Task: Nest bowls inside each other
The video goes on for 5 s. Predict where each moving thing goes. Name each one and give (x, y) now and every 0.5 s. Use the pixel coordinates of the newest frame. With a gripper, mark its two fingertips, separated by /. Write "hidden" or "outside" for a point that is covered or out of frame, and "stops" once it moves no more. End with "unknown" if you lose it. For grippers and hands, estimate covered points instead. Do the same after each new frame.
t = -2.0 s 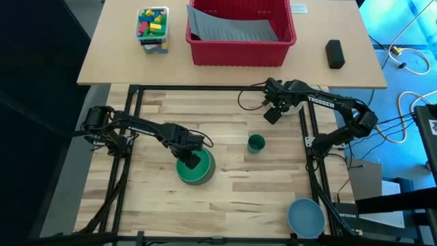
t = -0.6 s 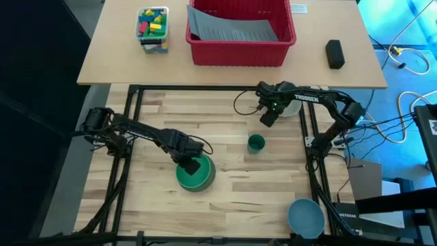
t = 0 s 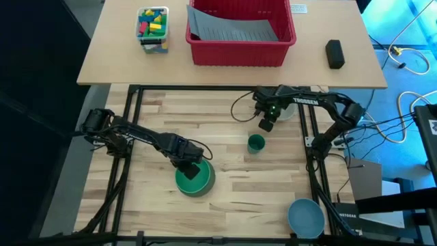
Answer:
green bowl: (195, 178) (195, 178) (186, 181) (177, 183) (170, 184) (166, 185) (165, 185) (173, 178) (186, 166) (200, 157) (211, 154)
light grey bowl: (281, 105) (263, 109) (250, 106) (237, 103) (227, 132) (222, 150) (221, 153) stops
robot's left gripper: (183, 166)/(185, 167) (184, 167)/(185, 168) (181, 168)/(182, 169) (165, 169)/(166, 169) (154, 170)/(155, 171) (153, 172)/(153, 173) (153, 173)/(153, 173) (154, 172)/(154, 172) (169, 156)/(169, 156) (190, 144)/(190, 144) (203, 140)/(203, 140)
robot's right gripper: (269, 119)/(269, 119) (261, 122)/(261, 122) (252, 114)/(252, 114) (240, 124)/(240, 124) (236, 154)/(236, 154) (229, 166)/(229, 166) (228, 169)/(228, 167) (230, 170)/(227, 163) (236, 152)/(236, 144) (252, 139)/(254, 131) (261, 143)/(263, 135)

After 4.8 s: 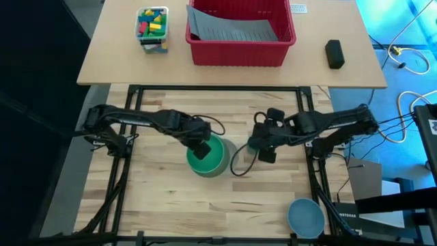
green bowl: (208, 156) (215, 151) (217, 154) (220, 157) stops
robot's left gripper: (197, 141)/(197, 142) (206, 139)/(207, 139) (212, 143)/(212, 144) (210, 144)/(211, 145) (209, 143)/(213, 148) (209, 139)/(213, 145) (206, 137)/(210, 144) (184, 162)/(187, 170) (168, 180)/(171, 188) (164, 187)/(165, 195) (160, 186)/(161, 194)
robot's right gripper: (258, 140)/(260, 132) (263, 146)/(265, 138) (264, 148)/(266, 140) (264, 148)/(266, 140) (264, 148)/(266, 140) (266, 149)/(268, 141) (272, 156)/(275, 146) (279, 181)/(287, 173) (283, 208)/(292, 205) (282, 213)/(292, 208) (280, 211)/(289, 207)

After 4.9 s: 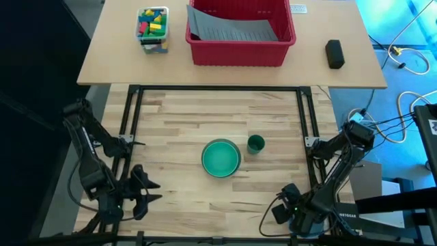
blue bowl: (306, 218) (299, 208) (278, 197) (255, 179) (233, 163) (223, 156) stops
robot's left gripper: (160, 187)/(161, 195) (160, 185)/(161, 193) (161, 184)/(161, 193) (159, 178)/(158, 186) (154, 181)/(150, 188) (154, 181)/(148, 186) (162, 175)/(155, 179) (167, 168)/(161, 173) (169, 165)/(162, 170) stops
robot's right gripper: (280, 211)/(290, 206) (279, 214)/(282, 212) (266, 210)/(266, 210) (243, 192)/(243, 192) (227, 177)/(227, 177) (219, 172)/(219, 172) (224, 165)/(224, 165) (229, 168)/(229, 167) stops

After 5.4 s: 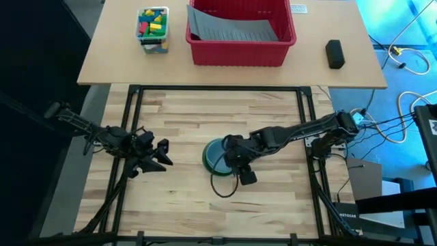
robot's left gripper: (172, 165)/(166, 169) (174, 166)/(169, 171) (175, 164)/(169, 169) (174, 158)/(169, 164) (171, 158)/(165, 163) (170, 167)/(166, 171) (171, 175)/(169, 179) (176, 177)/(176, 180) (182, 180)/(183, 183) (191, 182)/(193, 185) (198, 172)/(199, 175)
robot's right gripper: (232, 173)/(230, 167) (232, 176)/(232, 175) (233, 165)/(233, 165) (240, 141)/(241, 140) (247, 149)/(251, 142) (257, 171)/(262, 164) (253, 187)/(256, 181) (244, 188)/(247, 183) (238, 182)/(239, 179) (235, 180)/(235, 179) (230, 174)/(230, 174)

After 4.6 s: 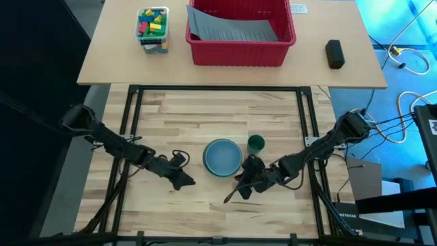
green bowl: (221, 159) (219, 156) (216, 152) (215, 151) (216, 150) (218, 147) stops
blue bowl: (223, 157) (221, 155) (217, 152) (217, 151) (217, 149) stops
robot's left gripper: (194, 180)/(195, 183) (198, 171)/(200, 175) (201, 168)/(202, 172) (201, 167)/(202, 171) (201, 161)/(202, 165) (201, 165)/(201, 169) (188, 171)/(185, 176) (171, 151)/(168, 156) (170, 142)/(166, 146) (176, 134)/(173, 138) (179, 128)/(177, 132)
robot's right gripper: (235, 179)/(235, 179) (229, 174)/(229, 174) (223, 172)/(223, 172) (223, 170)/(223, 170) (223, 170)/(223, 170) (221, 181)/(221, 181) (221, 173)/(221, 173) (255, 143)/(255, 143) (277, 128)/(277, 128) (278, 122)/(278, 122) (276, 119)/(276, 119)

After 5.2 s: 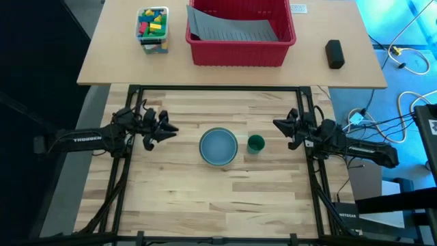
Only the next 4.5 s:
robot's left gripper: (178, 130)/(176, 134) (174, 134)/(172, 137) (167, 138)/(166, 140) (166, 140)/(166, 142) (167, 131)/(167, 131) (166, 127)/(166, 127) stops
robot's right gripper: (273, 121)/(273, 121) (272, 121)/(272, 121) (271, 123)/(271, 123) (269, 129)/(269, 129) stops

